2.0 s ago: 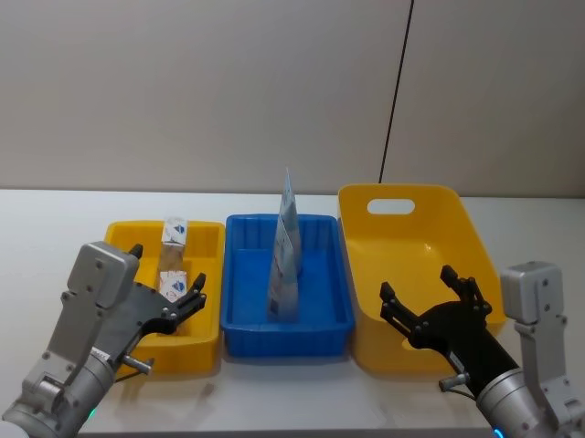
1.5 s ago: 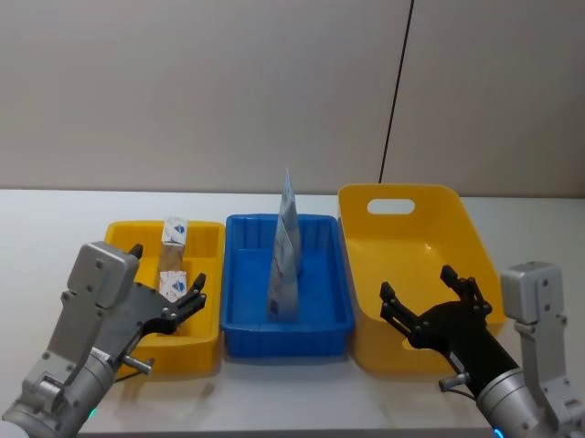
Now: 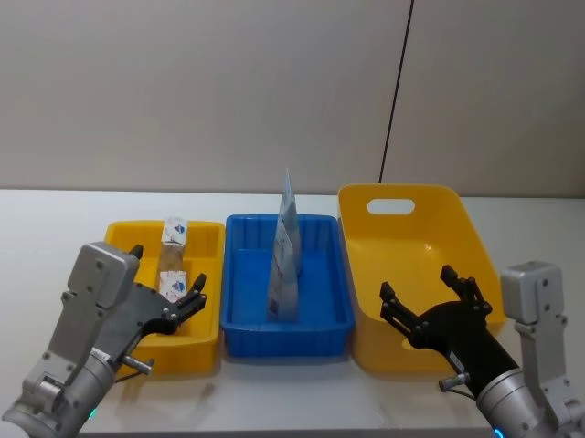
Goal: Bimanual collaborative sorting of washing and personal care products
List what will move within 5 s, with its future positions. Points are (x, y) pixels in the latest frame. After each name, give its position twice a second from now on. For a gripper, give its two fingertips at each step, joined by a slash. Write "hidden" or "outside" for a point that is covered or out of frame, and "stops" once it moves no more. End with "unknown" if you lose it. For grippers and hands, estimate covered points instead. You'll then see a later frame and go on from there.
robot's left gripper: (142, 249)/(201, 278) (148, 259)/(206, 286) (155, 279)/(212, 299) (151, 285)/(207, 303) (158, 286)/(213, 306) (158, 288)/(212, 309) (146, 285)/(202, 304) (147, 281)/(203, 297) (144, 280)/(200, 295) (146, 280)/(200, 295) (147, 287)/(200, 302)

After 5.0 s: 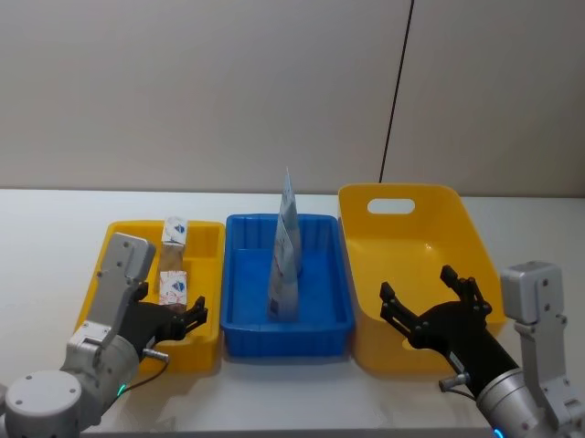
red-and-white patterned tissue pack: (172, 304) (170, 304) (164, 303) (159, 301) (147, 283) (139, 257) (146, 252) (185, 259) (242, 269) (290, 274) (301, 270)
robot's left gripper: (147, 287)/(200, 302) (147, 291)/(198, 306) (155, 293)/(183, 301) (155, 292)/(175, 299) (143, 267)/(163, 276) (135, 238)/(154, 251) (142, 228)/(160, 246) (172, 236)/(186, 257) (235, 248)/(245, 272) (303, 250)/(311, 272) (308, 245)/(315, 267)

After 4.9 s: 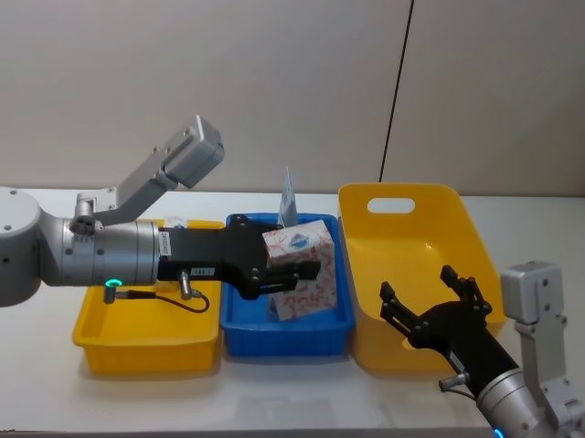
red-and-white patterned tissue pack: (301, 270) (302, 272) (301, 281) (300, 288) (299, 292) stops
robot's left gripper: (309, 245)/(316, 267) (310, 248)/(317, 269) (312, 256)/(319, 278) (309, 266)/(315, 288) (308, 270)/(314, 292) stops
robot's right gripper: (383, 286)/(442, 268) (383, 286)/(442, 268) (383, 286)/(442, 268) (383, 286)/(442, 268) (382, 271)/(439, 252) (372, 256)/(423, 230) (371, 229)/(412, 196) (387, 206)/(423, 171) (387, 231)/(414, 188) (402, 279)/(418, 227) (412, 303)/(422, 247)

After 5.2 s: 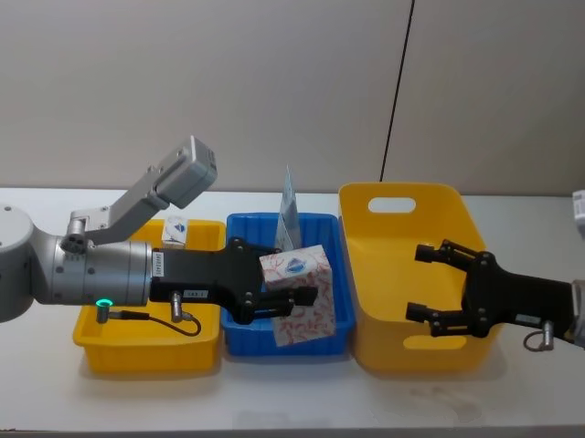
red-and-white patterned tissue pack: (299, 295) (299, 295) (299, 295) (299, 295) (299, 295) (297, 293) (298, 289) (312, 291) (333, 296) (374, 288) (407, 263)
robot's left gripper: (307, 271)/(313, 293) (307, 271)/(313, 293) (307, 271)/(313, 293) (307, 271)/(313, 293) (307, 271)/(313, 293) (306, 271)/(313, 293) (307, 268)/(315, 295) (304, 257)/(319, 310) stops
robot's right gripper: (406, 307)/(415, 250) (381, 315)/(390, 256) (357, 321)/(365, 262) (329, 327)/(337, 268) (296, 330)/(304, 271) (274, 324)/(280, 277) (274, 311)/(277, 287) (283, 310)/(285, 287) (309, 319)/(310, 296) (351, 310)/(352, 288) (381, 281)/(387, 262)

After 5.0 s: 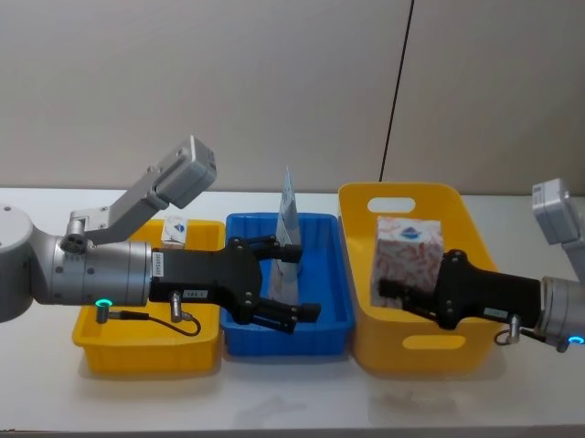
red-and-white patterned tissue pack: (407, 263) (420, 235) (427, 216) (419, 199) (409, 184) (396, 174) (399, 172) (405, 176) (409, 199) (412, 227) (415, 255)
robot's right gripper: (381, 281)/(387, 262) (395, 250)/(406, 235) (403, 229)/(417, 217) (400, 213)/(418, 204) (389, 193)/(408, 186) (376, 181)/(395, 175) (381, 179)/(400, 173) (391, 185)/(409, 180) (392, 181)/(412, 176) (382, 177)/(427, 167) (382, 165)/(435, 156)

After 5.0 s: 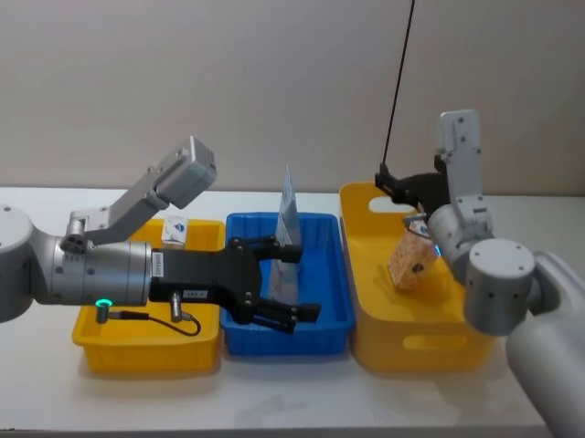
red-and-white patterned tissue pack: (415, 255) (417, 264) (420, 272) stops
robot's left gripper: (302, 255)/(318, 312) (302, 255)/(318, 312) (302, 255)/(318, 312) (302, 255)/(318, 311) (288, 254)/(307, 311) (265, 255)/(286, 311) (258, 256)/(280, 313) stops
robot's right gripper: (382, 165)/(435, 156) (372, 173)/(428, 161) (345, 222)/(402, 205) (333, 246)/(390, 227) (323, 252)/(380, 232) (312, 259)/(369, 238) (295, 268)/(351, 247) (267, 271)/(322, 248) (254, 262)/(308, 240) (256, 255)/(309, 234) (267, 245)/(300, 233)

